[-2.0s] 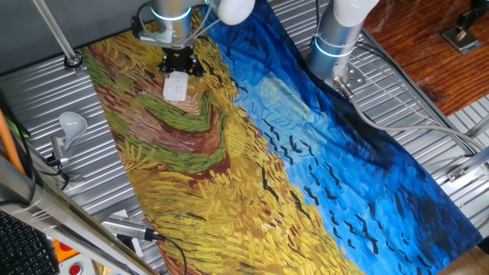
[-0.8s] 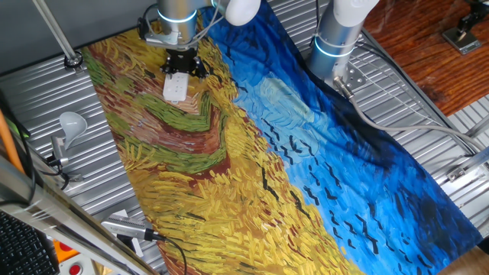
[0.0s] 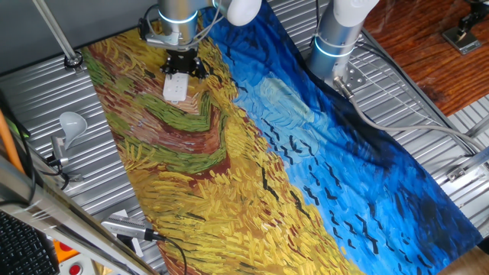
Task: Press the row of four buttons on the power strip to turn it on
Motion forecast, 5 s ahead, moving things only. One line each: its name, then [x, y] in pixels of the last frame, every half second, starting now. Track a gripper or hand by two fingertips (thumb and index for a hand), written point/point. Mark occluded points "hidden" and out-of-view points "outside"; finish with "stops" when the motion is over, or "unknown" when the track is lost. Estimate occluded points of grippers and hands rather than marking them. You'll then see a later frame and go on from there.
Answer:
right gripper: [458, 38]/[461, 40] [458, 38]/[462, 39] [460, 35]/[463, 36] [454, 37]/[458, 39] [451, 38]/[454, 39] [448, 39]/[452, 40] [443, 43]/[447, 45] [430, 51]/[434, 53] [421, 59]/[426, 61] stops

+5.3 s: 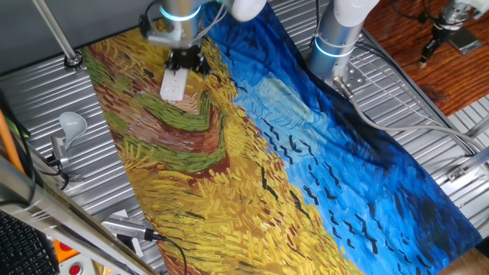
left gripper: [173, 74]/[204, 73] [171, 79]/[201, 79] [168, 84]/[197, 84] [166, 87]/[195, 87] stops
right gripper: [420, 63]/[425, 65] [434, 51]/[439, 53] [448, 40]/[452, 42] [453, 37]/[458, 39] [453, 39]/[458, 41] stops

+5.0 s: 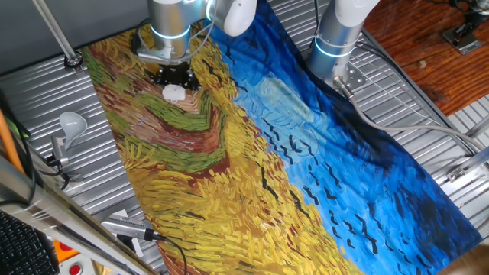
human hand: outside outside [451, 77]/[440, 71] [456, 67]/[448, 61] [460, 57]/[455, 50] [465, 47]/[463, 40] outside outside outside outside outside

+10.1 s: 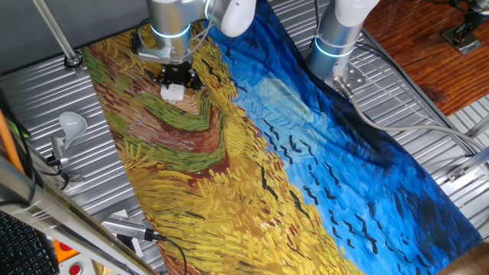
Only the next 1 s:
right gripper: [453, 41]/[458, 44] [457, 37]/[461, 39] [461, 32]/[465, 34]

